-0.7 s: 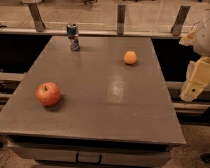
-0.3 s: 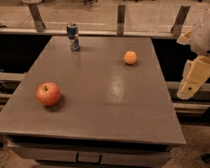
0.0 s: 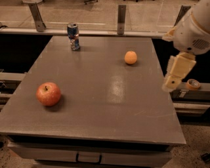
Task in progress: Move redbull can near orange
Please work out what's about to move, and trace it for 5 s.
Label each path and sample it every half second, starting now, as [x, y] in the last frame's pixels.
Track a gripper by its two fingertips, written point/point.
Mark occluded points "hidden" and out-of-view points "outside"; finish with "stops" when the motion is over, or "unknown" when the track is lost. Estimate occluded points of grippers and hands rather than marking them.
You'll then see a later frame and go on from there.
blue and silver Red Bull can: [73, 37] [73, 37] [73, 37] [73, 37] [73, 37] [73, 37] [73, 37] [73, 37] [73, 37] [76, 35] [79, 29]
robot gripper with yellow fingers: [167, 89]/[163, 38] [140, 73]/[139, 27] [127, 67]/[130, 23] [118, 65]/[124, 24] [99, 56]/[112, 25] [81, 45]/[95, 24] [68, 40]/[82, 24] [62, 38]/[74, 26] [63, 36]/[70, 28] [67, 32]/[73, 26] [70, 27]/[76, 20]

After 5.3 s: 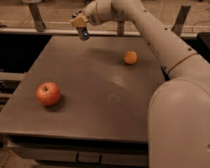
blue and silver Red Bull can: [81, 25] [96, 22] [112, 19] [123, 20] [128, 30] [131, 37] [134, 38] [135, 41] [135, 43] stops
robot gripper with yellow fingers: [72, 23]/[78, 16] [87, 19]/[93, 13] [103, 15]/[108, 9] [114, 16]/[119, 11] [119, 26]/[123, 20] [123, 33]/[127, 27] [126, 34]/[129, 29] [125, 37]/[130, 31] [119, 42]/[131, 32] [119, 41]/[134, 30] [135, 25]/[148, 15]

